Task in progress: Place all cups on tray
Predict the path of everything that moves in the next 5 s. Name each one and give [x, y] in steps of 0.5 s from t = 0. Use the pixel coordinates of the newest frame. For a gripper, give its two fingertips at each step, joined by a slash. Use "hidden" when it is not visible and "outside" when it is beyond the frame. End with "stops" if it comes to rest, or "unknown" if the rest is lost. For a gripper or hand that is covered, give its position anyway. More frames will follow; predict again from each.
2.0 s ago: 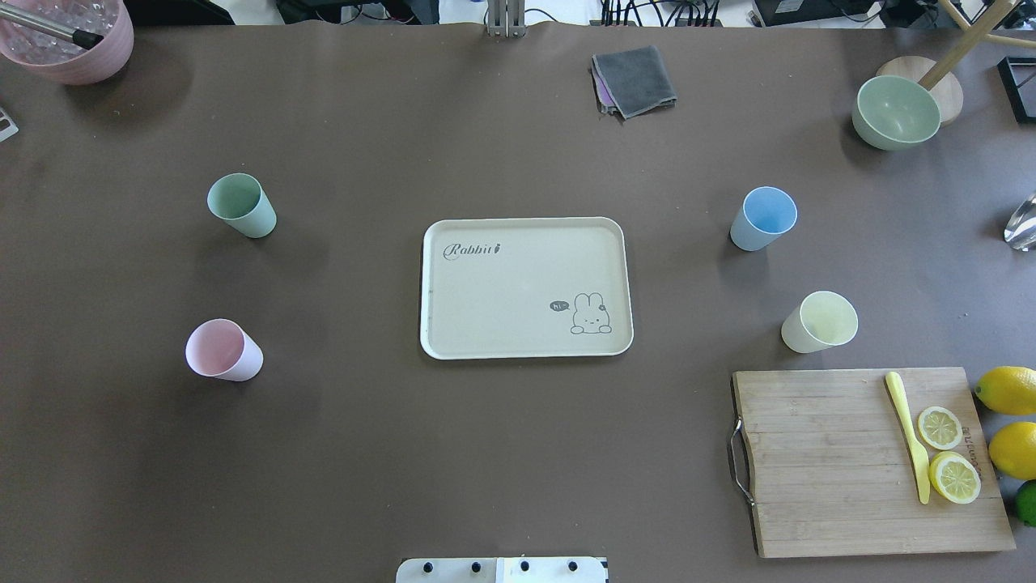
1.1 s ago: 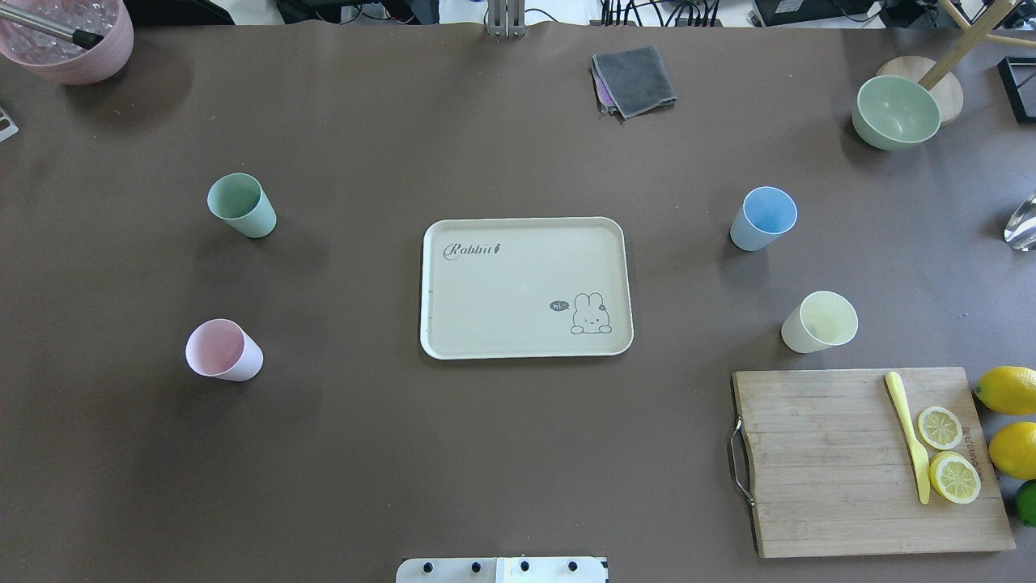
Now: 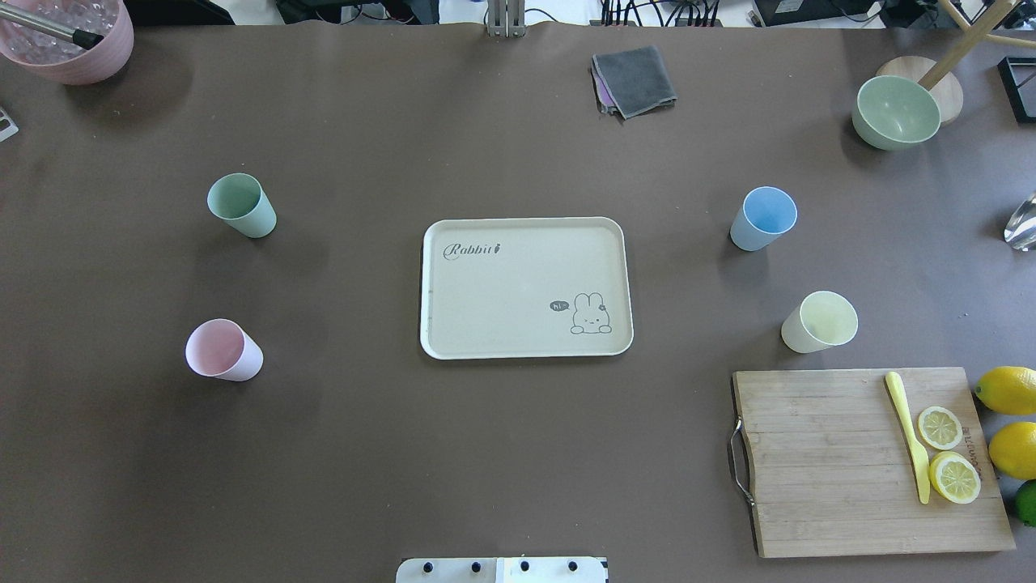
pale yellow cup: [819, 322] [819, 322] [819, 322] [819, 322] [819, 322] [819, 322] [819, 322] [819, 322] [819, 322] [814, 321] [793, 294]
robot's left gripper: outside outside outside outside outside outside/[12, 176] [11, 185]/[68, 192] [15, 187]/[72, 194] [19, 185]/[76, 193] [57, 205]/[112, 212] [108, 233]/[162, 236]
robot's right gripper: outside outside outside outside outside [912, 195]/[972, 188] [864, 244]/[920, 241] [825, 300]/[879, 296] [826, 324]/[864, 321] [837, 320]/[840, 320] [816, 292]/[818, 292]

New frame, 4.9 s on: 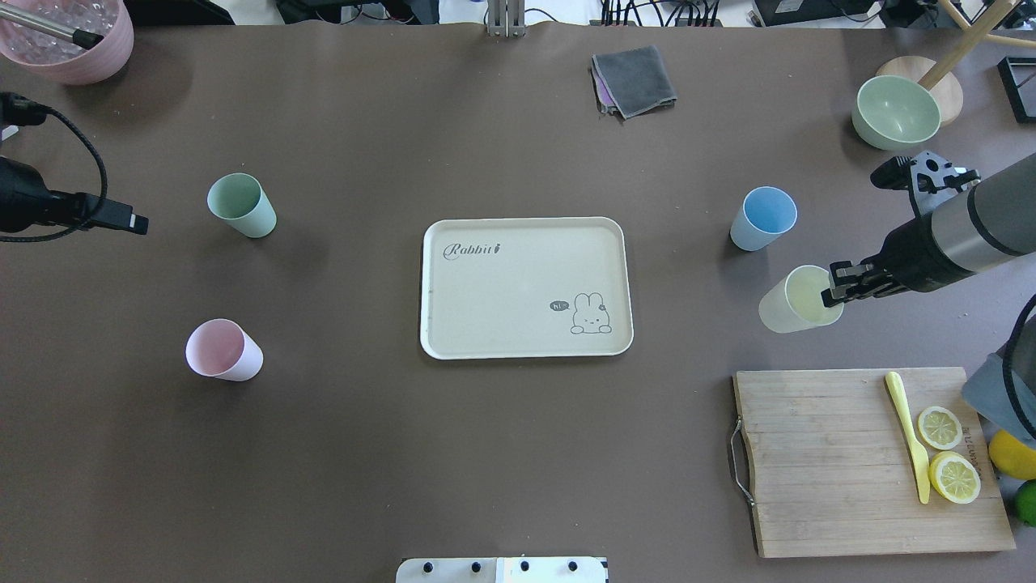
pale yellow cup: [801, 300] [763, 274] [726, 248] [681, 258] [654, 264] [626, 269] [612, 281] [587, 297] stops
pink cup: [223, 350] [223, 350] [223, 350] [223, 350] [227, 350] [226, 336] [233, 313] [298, 262] [352, 250] [438, 301] [467, 322]
robot's left gripper: [90, 223]/[145, 227] [160, 282]/[215, 285] [163, 318]/[217, 323] [183, 336]/[221, 341] [200, 343]/[219, 346] [205, 331]/[206, 331] [236, 286]/[238, 287] [284, 254]/[285, 254] [337, 248]/[338, 247] [421, 306]/[423, 305] [443, 325]/[445, 325]
robot's right gripper: [824, 300]/[826, 299] [782, 266]/[784, 266] [751, 251]/[753, 251] [705, 260]/[707, 260] [677, 265]/[679, 265] [649, 270]/[650, 270] [622, 293]/[624, 293] [608, 296]/[611, 296] [591, 275]/[633, 275] [621, 221]/[684, 225] [690, 176]/[754, 179]

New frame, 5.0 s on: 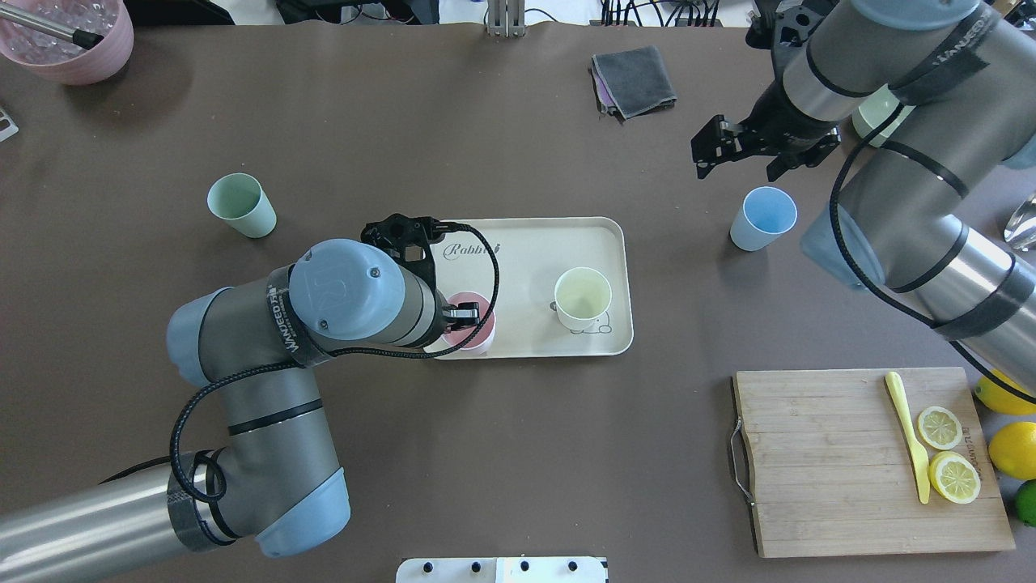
blue cup: [764, 217] [764, 217] [764, 217] [764, 217] [764, 217] [761, 215] [752, 201] [727, 177] [688, 169] [668, 164] [646, 157]
robot's left gripper: [443, 325]/[445, 325] [442, 319]/[444, 319] [430, 315]/[456, 314] [404, 280]/[467, 278] [368, 225]/[432, 224] [330, 177]/[395, 176] [240, 110]/[305, 118] [172, 105]/[230, 122] [178, 143]/[230, 158] [184, 176]/[234, 189] [198, 189]/[229, 198]
robot's right gripper: [696, 175]/[760, 177] [767, 163]/[831, 160] [779, 170]/[842, 167] [775, 186]/[833, 183] [754, 209]/[810, 205] [762, 218]/[790, 215] [770, 207]/[772, 207] [746, 181]/[749, 181] [707, 173]/[709, 173] [692, 169]/[694, 169] [665, 163]/[667, 163]

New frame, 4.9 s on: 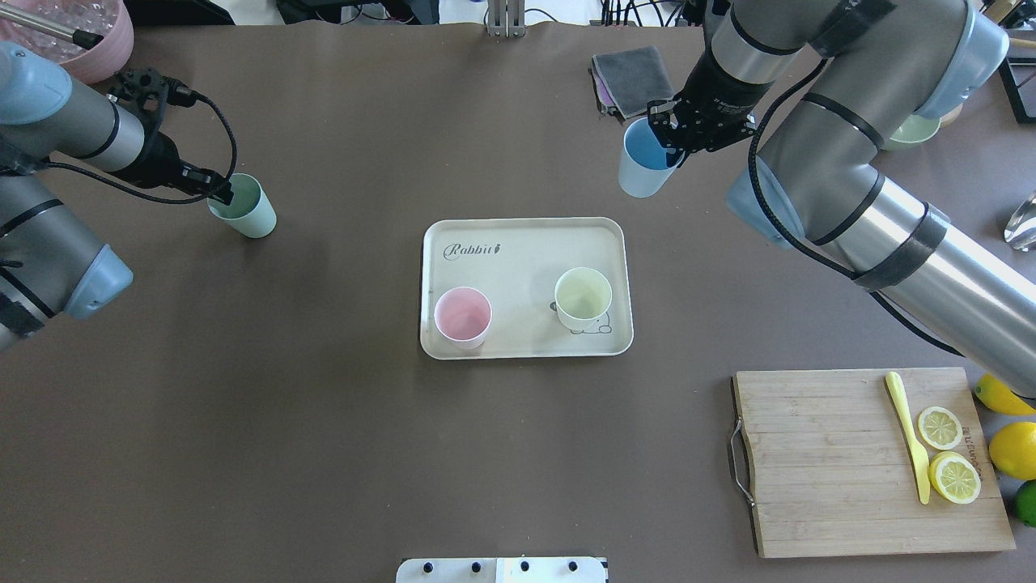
blue cup: [651, 157] [627, 163] [597, 198] [577, 221] [572, 225] stops
green cup: [241, 204] [244, 200] [265, 173] [296, 160] [344, 166] [402, 193] [452, 233] [473, 249] stops
robot's left gripper: [191, 187]/[231, 198] [221, 190]/[224, 191] [241, 164]/[243, 164] [259, 140]/[260, 140] [295, 137]/[296, 137] [378, 189]/[380, 189] [435, 229]/[437, 229] [451, 245]/[452, 245] [450, 242]/[457, 242] [386, 206]/[446, 211] [238, 143]/[305, 149]
robot's right gripper: [672, 162]/[674, 162] [651, 166]/[653, 166] [623, 197]/[625, 197] [595, 227]/[597, 227] [581, 212]/[608, 214] [623, 172]/[683, 178] [723, 144]/[784, 142] [776, 125]/[838, 126] [801, 112]/[865, 114] [869, 103]/[934, 99] [977, 115]/outside

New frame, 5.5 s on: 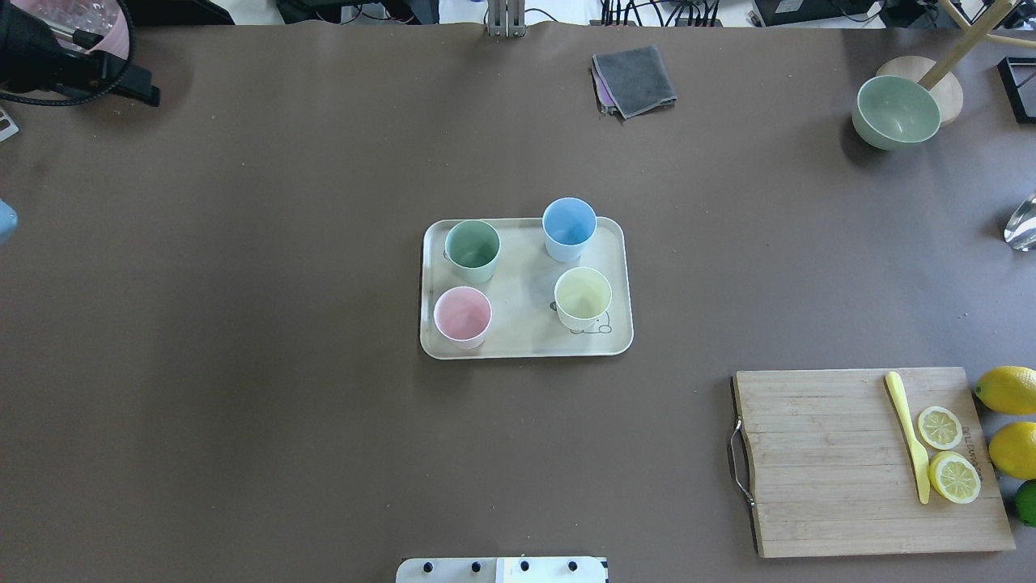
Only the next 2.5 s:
robot's left gripper: [88, 93]/[157, 100] outside/[20, 102] outside outside outside outside

